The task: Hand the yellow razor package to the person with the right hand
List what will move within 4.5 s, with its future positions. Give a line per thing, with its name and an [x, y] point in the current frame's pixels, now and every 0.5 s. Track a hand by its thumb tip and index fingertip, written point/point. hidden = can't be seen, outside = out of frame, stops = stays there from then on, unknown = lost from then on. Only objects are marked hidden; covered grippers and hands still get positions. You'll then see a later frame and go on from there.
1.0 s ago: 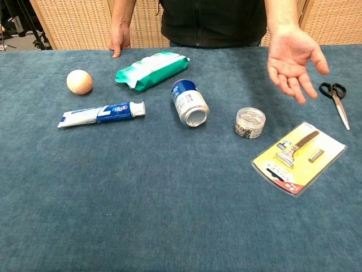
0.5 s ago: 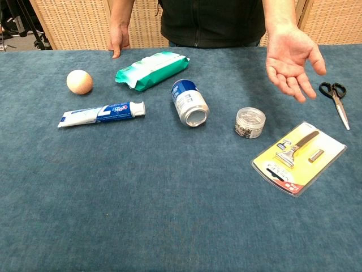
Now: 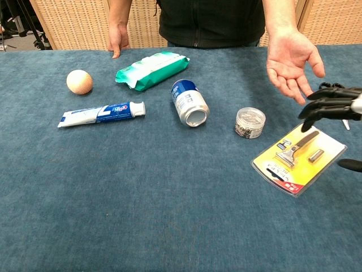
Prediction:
yellow razor package: [299, 158] [299, 158] [299, 159] [297, 157] [300, 149] [307, 113] [308, 67] [294, 62] [289, 67] [291, 67]
black and white robot hand: [338, 163]/[303, 131] [320, 158]/[294, 137] [317, 160]/[296, 143] [314, 159]/[295, 144] [321, 150]/[300, 132] [333, 115]/[311, 93] [330, 71]/[315, 50] [306, 70]/[296, 40] [318, 63]/[315, 13] [346, 37]/[354, 0]
human hand on the right: [322, 76]/[312, 98] [317, 78]/[308, 100] [317, 75]/[308, 98] [315, 77]/[306, 99] [315, 78]/[306, 100] [315, 77]/[307, 100] [317, 74]/[311, 98] [322, 64]/[321, 86] [322, 63]/[318, 83] [323, 62]/[319, 83]

